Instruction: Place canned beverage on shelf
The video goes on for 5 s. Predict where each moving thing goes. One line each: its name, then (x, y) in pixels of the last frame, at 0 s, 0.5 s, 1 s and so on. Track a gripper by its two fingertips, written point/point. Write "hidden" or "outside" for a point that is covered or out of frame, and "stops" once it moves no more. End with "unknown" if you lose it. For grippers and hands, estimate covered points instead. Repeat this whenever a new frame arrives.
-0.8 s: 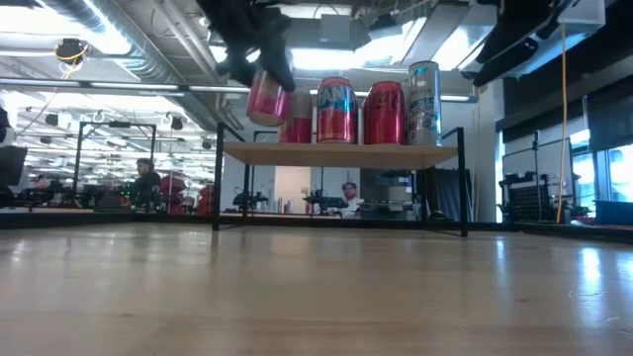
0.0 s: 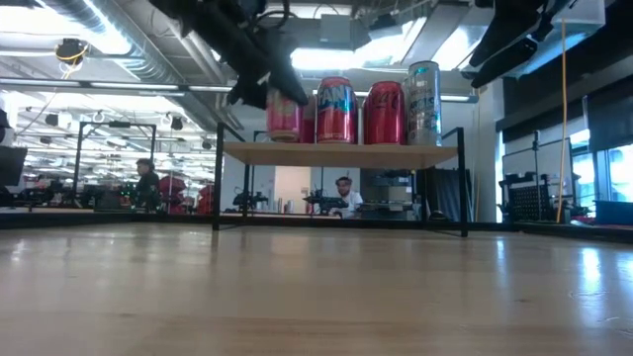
robot's left gripper: (287, 112)/(304, 102) (297, 121)/(314, 111) (294, 124)/(316, 111) (286, 71)/(303, 51) (266, 95)/(282, 82) (270, 103)/(292, 95) (286, 42)/(294, 11) (270, 5)/outside outside (202, 40)/outside (174, 61)/(133, 22)
robot's right gripper: (469, 66)/(472, 87) (468, 66)/(472, 87) (469, 65)/(473, 87) (472, 62)/(474, 87) (471, 63)/(473, 87) (471, 62)/(473, 87) (466, 48)/(465, 80) (487, 47)/(482, 58) (500, 44)/(499, 46) (500, 45)/(499, 48) (506, 51)/(504, 54)

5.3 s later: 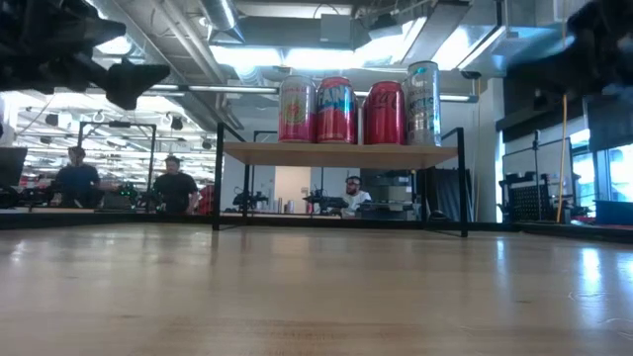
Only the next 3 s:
robot's left gripper: (169, 72)/(124, 32) (163, 82)/(117, 48) (163, 88)/(116, 54) stops
robot's right gripper: (512, 65)/(510, 67) (510, 88)/(508, 90) stops

